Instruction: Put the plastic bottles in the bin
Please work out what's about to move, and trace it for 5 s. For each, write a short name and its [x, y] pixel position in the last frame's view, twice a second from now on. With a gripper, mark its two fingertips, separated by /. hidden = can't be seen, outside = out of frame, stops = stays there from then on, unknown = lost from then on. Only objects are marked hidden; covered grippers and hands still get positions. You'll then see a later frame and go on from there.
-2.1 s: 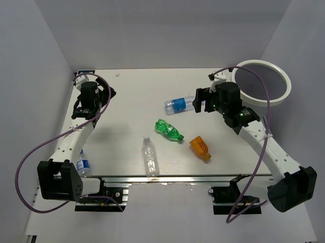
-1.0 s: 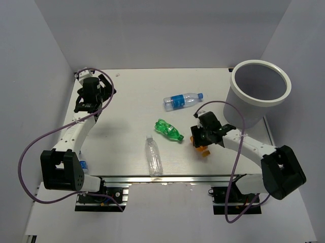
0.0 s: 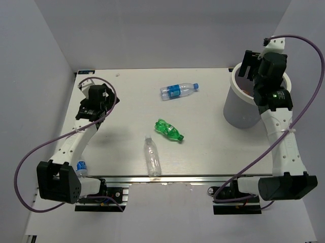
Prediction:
green bottle: [169, 130] [169, 131] [169, 132] [187, 123] [215, 109] [243, 95] [251, 94] [252, 97] [252, 97] [259, 98] [251, 92]
clear bottle with white cap: [152, 156] [153, 156] [153, 156] [153, 156] [153, 156] [154, 156] [153, 156] [153, 156] [160, 155] [182, 108] [260, 58]
robot's left gripper: [101, 108]/[114, 97] [93, 131]/[106, 119] [95, 127]/[108, 115] [108, 126]/[122, 117] [134, 135]/[149, 131] [138, 138]/[153, 136] [128, 124]/[144, 119] [95, 129]/[109, 117] [72, 144]/[82, 130] [65, 151]/[76, 136] [59, 159]/[67, 143]
robot's right gripper: [246, 65]/[267, 67] [179, 99]/[191, 86] [160, 132]/[166, 120] [167, 128]/[169, 125] [209, 63]/[221, 62] [252, 67]/[272, 71] [206, 76]/[225, 72] [149, 146]/[162, 135] [149, 156]/[161, 148] [172, 110]/[180, 107] [258, 48]/[271, 50]

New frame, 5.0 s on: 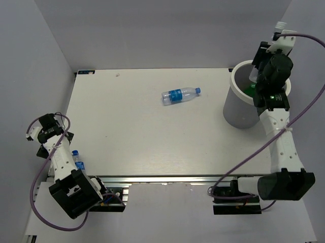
clear bottle with white cap: [266, 55] [254, 90] stops
small bottle with dark blue label: [79, 165] [80, 165] [83, 164] [96, 150] [127, 103] [151, 92] [166, 82] [200, 79] [249, 91] [264, 97] [266, 97]
robot's left gripper: [60, 160]/[67, 143] [69, 166]/[76, 150] [75, 171]/[81, 155] [82, 156]/[87, 145] [117, 99]/[126, 90] [148, 85]/[155, 78] [151, 85]/[162, 77] [128, 74]/[142, 66] [103, 95]/[115, 84] [101, 99]/[113, 88] [100, 103]/[112, 92]
robot's right gripper: [262, 49]/[274, 51] [251, 63]/[271, 66] [255, 62]/[275, 66] [234, 67]/[253, 65] [180, 88]/[192, 76] [151, 103]/[161, 96] [151, 99]/[160, 95] [212, 61]/[226, 60] [256, 71]/[275, 75] [249, 67]/[270, 66] [194, 87]/[201, 70]

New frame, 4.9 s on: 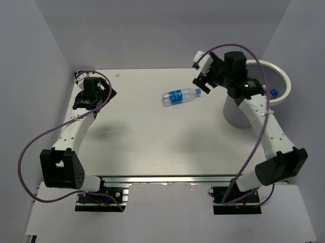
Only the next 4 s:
large bottle with light blue label: [181, 96] [181, 97] [181, 97] [180, 99] [188, 90] [220, 38] [253, 64] [258, 86] [260, 82]
robot's left gripper: [100, 103]/[112, 92] [99, 104]/[111, 93] [100, 104]/[111, 93] [101, 104]/[113, 93] [101, 103]/[113, 93] [99, 95]/[110, 85] [100, 95]/[111, 84] [99, 92]/[111, 82] [98, 98]/[111, 88]
robot's right gripper: [198, 82]/[208, 66] [184, 96]/[183, 81] [181, 103]/[179, 90] [175, 104]/[174, 91] [175, 95]/[176, 88] [206, 32]/[215, 26] [245, 65]/[265, 65] [244, 57]/[265, 55] [188, 106]/[203, 100]

